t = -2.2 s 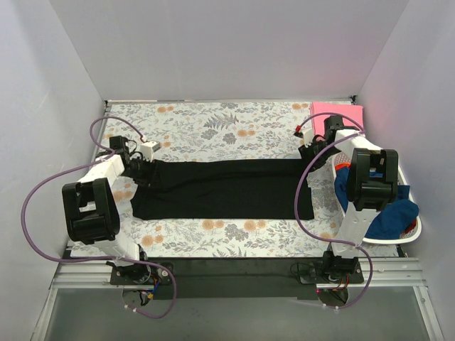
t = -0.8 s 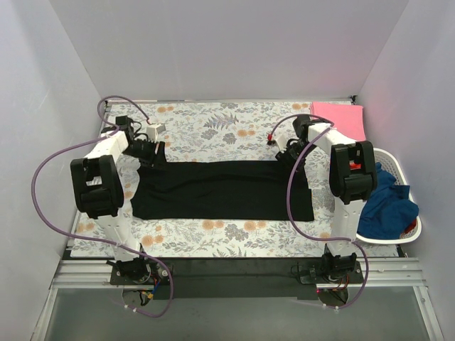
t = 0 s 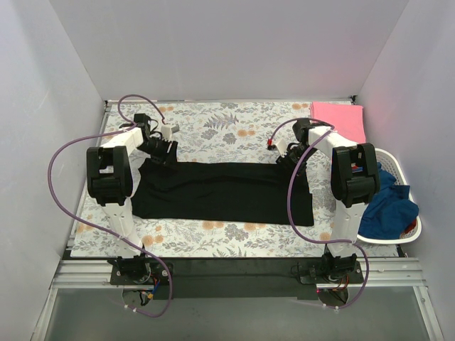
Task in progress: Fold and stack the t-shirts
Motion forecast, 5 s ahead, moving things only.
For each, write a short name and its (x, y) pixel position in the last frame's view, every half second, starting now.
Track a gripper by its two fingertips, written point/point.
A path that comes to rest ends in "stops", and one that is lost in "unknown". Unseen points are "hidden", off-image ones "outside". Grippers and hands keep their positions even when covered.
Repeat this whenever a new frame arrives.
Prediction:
robot's left gripper: (172, 166)/(179, 169) (175, 172)/(178, 173) (175, 175)/(176, 175) (177, 206)/(180, 211) (165, 197)/(170, 199) (157, 202)/(163, 203) (157, 192)/(163, 193) (165, 197)/(168, 197) (160, 172)/(167, 172) (153, 148)/(161, 147) (152, 156)/(160, 154)
robot's right gripper: (287, 185)/(289, 182) (287, 185)/(289, 182) (287, 185)/(290, 182) (287, 183)/(289, 179) (278, 182)/(280, 179) (285, 186)/(287, 183) (284, 180)/(286, 177) (290, 177)/(291, 176) (294, 182)/(297, 179) (299, 168)/(303, 164) (299, 172)/(303, 167)

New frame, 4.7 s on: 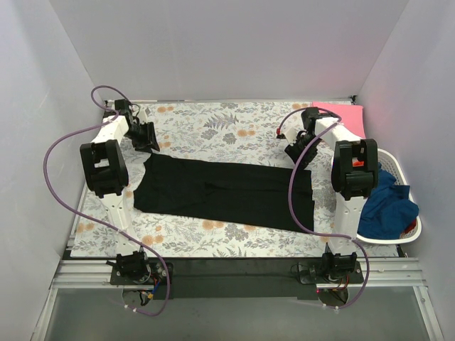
black t-shirt: (225, 192) (225, 192) (224, 191) (223, 191) (223, 191) (223, 191) (214, 186) (211, 185) (213, 187) (219, 181) (220, 180)
robot's left gripper: (153, 152)/(160, 150) (153, 157)/(159, 155) (152, 155)/(153, 155) (149, 151)/(154, 150) (147, 136)/(151, 135) (154, 164)/(156, 164) (162, 128)/(166, 127) (156, 131)/(162, 130) (169, 162)/(172, 161) (196, 136)/(205, 135) (189, 141)/(197, 140)
robot's right gripper: (299, 172)/(303, 166) (299, 172)/(303, 167) (302, 172)/(305, 168) (301, 172)/(304, 168) (289, 163)/(290, 161) (285, 173)/(285, 172) (279, 201)/(280, 199) (273, 188)/(273, 187) (273, 207)/(273, 206) (256, 218)/(256, 215) (234, 161)/(235, 159)

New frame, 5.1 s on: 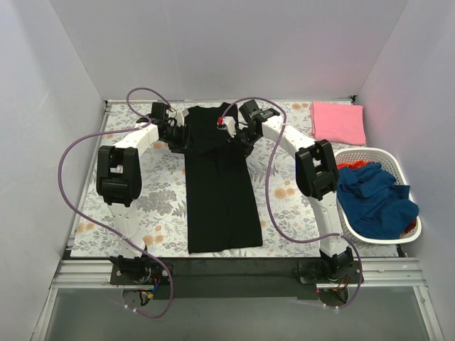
black t-shirt: (220, 180) (219, 174) (223, 166) (223, 166) (223, 166) (223, 166) (223, 166) (223, 166) (223, 166) (224, 167) (224, 163)
robot's left gripper: (190, 152)/(197, 151) (195, 150)/(201, 149) (199, 141)/(208, 140) (182, 107)/(200, 114) (187, 193)/(192, 211) (192, 221)/(191, 234) (192, 226)/(192, 238) (195, 227)/(195, 230) (195, 220)/(195, 222) (194, 226)/(194, 228) (195, 200)/(195, 201)
robot's right gripper: (233, 162)/(234, 160) (234, 157)/(236, 155) (242, 150)/(246, 147) (249, 109)/(262, 89) (253, 215)/(252, 198) (253, 232)/(250, 222) (252, 237)/(249, 228) (246, 229)/(246, 229) (252, 225)/(252, 225) (255, 231)/(255, 231) (251, 198)/(251, 198)

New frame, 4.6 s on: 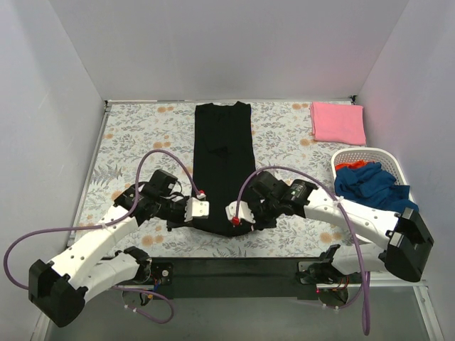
black t-shirt: (224, 169) (224, 161) (225, 154) (225, 150) (224, 148) (224, 146) (223, 145) (223, 145) (223, 146) stops
robot's left gripper: (194, 224)/(194, 226) (194, 189)/(194, 190) (196, 165)/(196, 166) (196, 154)/(197, 156) (196, 155)/(196, 156) (195, 150)/(195, 151) (192, 140)/(195, 149) (196, 139)/(206, 144) (211, 174)/(219, 164) (208, 188)/(215, 175) (206, 163)/(213, 154)
robot's right gripper: (254, 227)/(254, 227) (250, 190)/(250, 190) (251, 166)/(251, 166) (249, 154)/(249, 154) (247, 152)/(247, 152) (247, 149)/(247, 149) (246, 148)/(246, 134) (241, 140)/(248, 126) (225, 173)/(233, 175) (234, 178)/(240, 182) (235, 157)/(240, 157)

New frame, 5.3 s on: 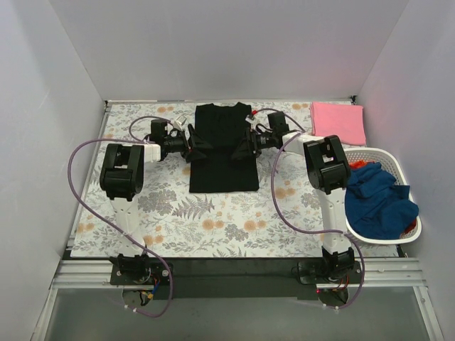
black t-shirt: (224, 149) (224, 148) (224, 148) (224, 148) (224, 148) (224, 148) (224, 148) (224, 146) (223, 141) (224, 149) (225, 179)
robot's left gripper: (206, 156)/(212, 146) (202, 159)/(207, 149) (207, 181)/(212, 171) (197, 179)/(204, 174) (200, 180)/(203, 191) (201, 187)/(203, 198) (200, 187)/(201, 194) (197, 187)/(197, 189) (194, 166)/(195, 167) (193, 170)/(193, 171) (188, 192)/(188, 193)
robot's right gripper: (232, 156)/(237, 158) (238, 155)/(243, 158) (238, 183)/(241, 185) (250, 184)/(253, 184) (250, 183)/(251, 174) (256, 190)/(255, 181) (255, 185)/(255, 185) (255, 185)/(255, 185) (255, 166)/(255, 166) (260, 169)/(260, 169) (262, 196)/(262, 196)

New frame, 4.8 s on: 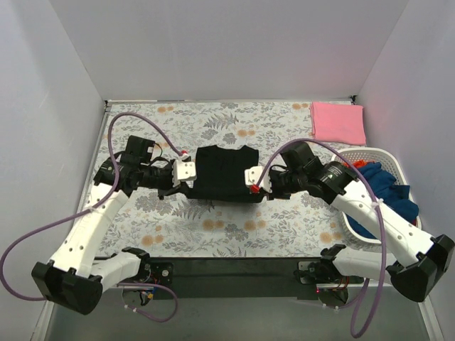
black t-shirt: (225, 175) (225, 187) (225, 183) (225, 198) (222, 216) (222, 216) (222, 217) (221, 218) (221, 219) (221, 218) (219, 214)
robot's left gripper: (188, 188)/(189, 190) (192, 182)/(192, 183) (196, 165)/(196, 166) (196, 184)/(197, 185) (200, 183)/(202, 191) (219, 187)/(221, 197) (221, 198)/(222, 202) (220, 202)/(220, 203) (220, 199)/(220, 200) (220, 193)/(220, 194) (219, 187)/(220, 188)
robot's right gripper: (262, 191)/(262, 191) (261, 187)/(261, 187) (255, 166)/(255, 166) (254, 185)/(254, 185) (246, 193)/(248, 188) (235, 177)/(235, 177) (226, 182)/(226, 182) (220, 194)/(220, 194) (218, 199)/(218, 199) stops

